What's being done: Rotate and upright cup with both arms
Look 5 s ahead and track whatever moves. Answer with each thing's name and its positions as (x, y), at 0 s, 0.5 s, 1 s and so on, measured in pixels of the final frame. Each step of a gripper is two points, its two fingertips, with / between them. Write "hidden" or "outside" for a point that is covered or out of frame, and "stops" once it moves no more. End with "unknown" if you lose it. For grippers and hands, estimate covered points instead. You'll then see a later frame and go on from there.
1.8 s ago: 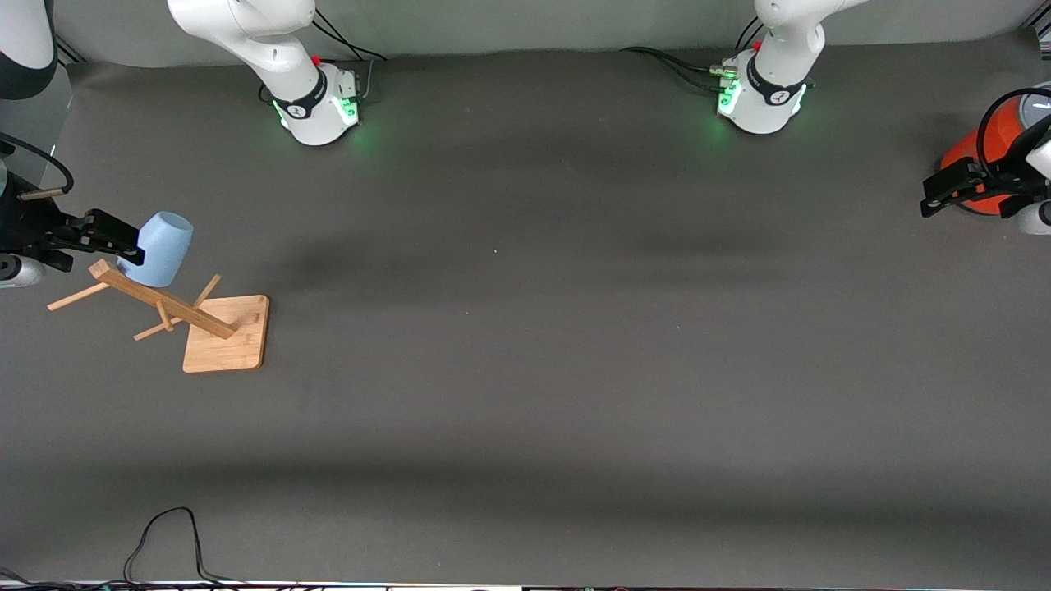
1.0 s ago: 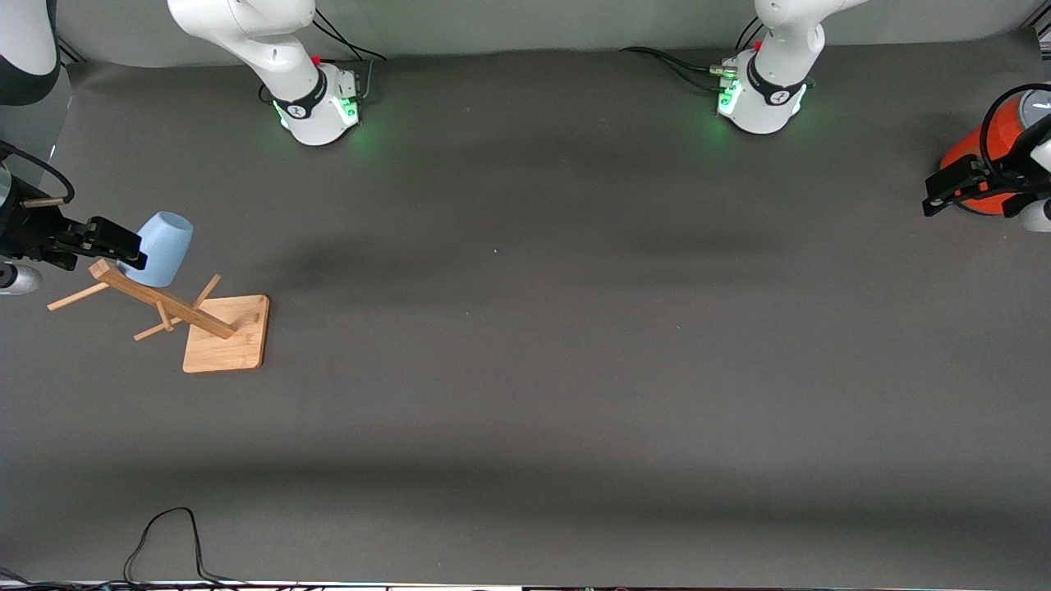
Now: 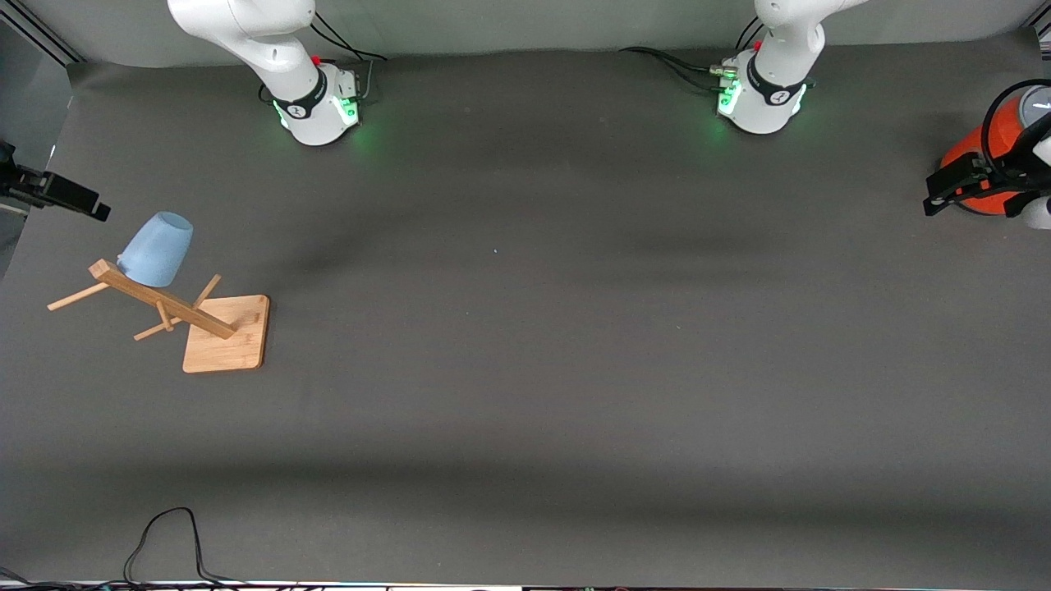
light blue cup: (158, 248) (158, 248) (158, 248) (158, 248) (163, 251) (164, 251) (160, 242) (189, 210) (272, 186) (398, 199) (506, 233)
robot's right gripper: (47, 203)/(105, 215) (51, 187)/(91, 223) (76, 213)/(107, 251) (123, 237)/(150, 272) (144, 246)/(170, 280) (150, 249)/(172, 277) (148, 241)/(170, 269) (170, 208)/(194, 237) (257, 177)/(277, 210) (387, 187)/(398, 226) (494, 220)/(499, 257)

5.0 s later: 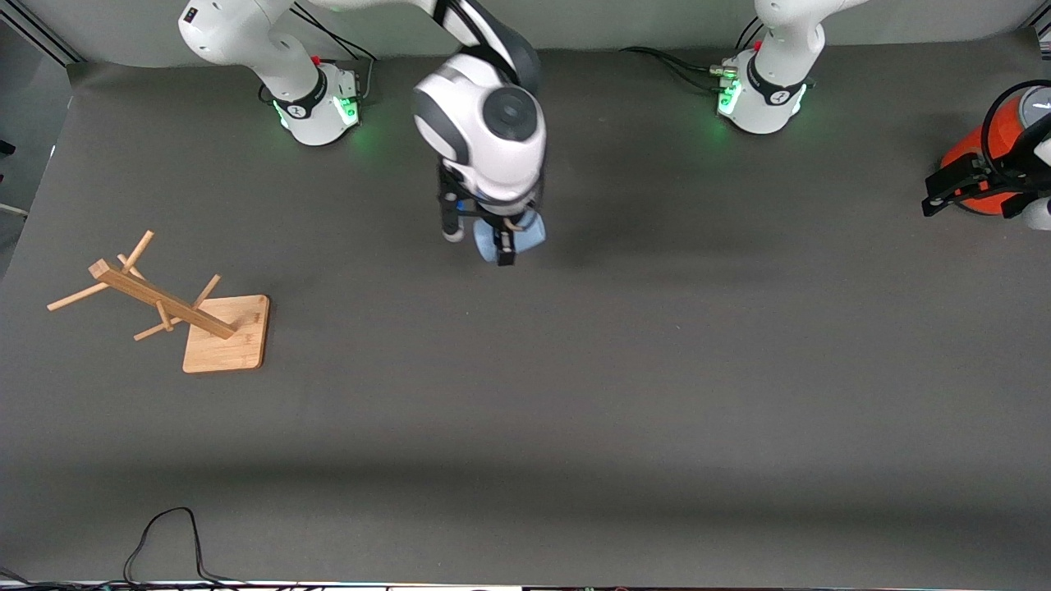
light blue cup: (509, 235) (537, 253) (548, 262) (550, 268) (551, 278) (552, 289) stops
robot's left gripper: (928, 210)/(1003, 211) (928, 210)/(1002, 211) (928, 216)/(1000, 217) (929, 217)/(1001, 217) (927, 218)/(998, 216) (906, 221)/(976, 216) (826, 239)/(893, 226) (665, 257)/(726, 244) (562, 270)/(612, 257) (525, 292)/(567, 279) (529, 298)/(568, 285)
robot's right gripper: (497, 221)/(501, 259) (529, 242)/(530, 276) (536, 252)/(535, 284) (537, 251)/(536, 289) (539, 245)/(539, 284) (506, 208)/(510, 255) (407, 187)/(428, 239) (242, 197)/(281, 244) (122, 207)/(174, 235) (84, 255)/(142, 262) (81, 279)/(143, 274)

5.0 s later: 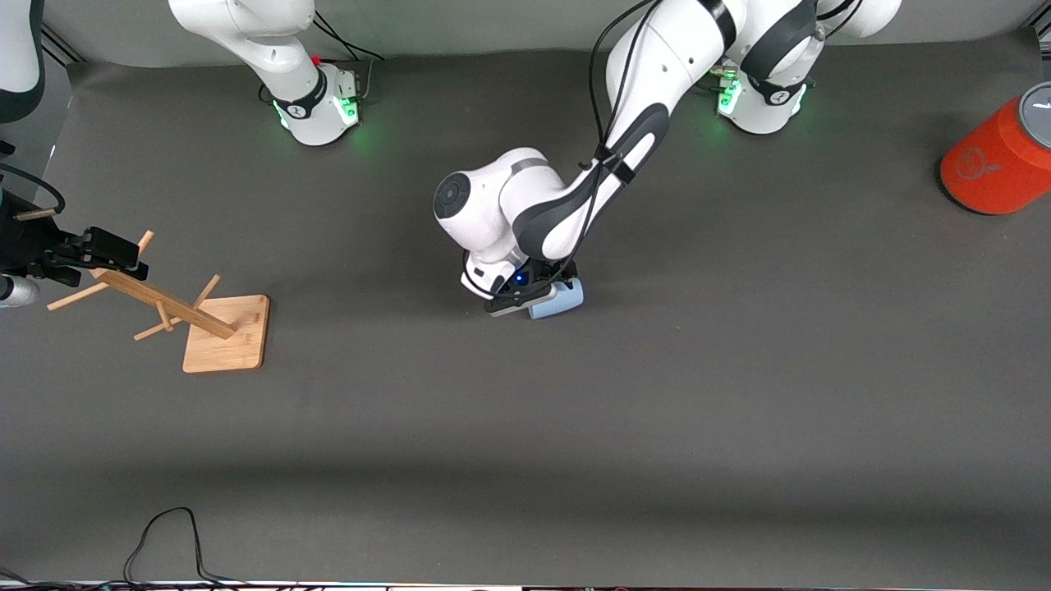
light blue cup: (553, 295) (550, 291) (546, 286) (550, 277) (554, 268) (544, 258) stops
robot's left gripper: (530, 298)/(569, 285) (545, 298)/(563, 292) (554, 282)/(557, 281) (569, 280)/(571, 279) (575, 256)/(578, 255) (554, 251)/(557, 250) (544, 262)/(571, 246) (591, 298)/(632, 271) (716, 283)/(773, 265) (838, 236)/(906, 238) (899, 201)/(972, 205)

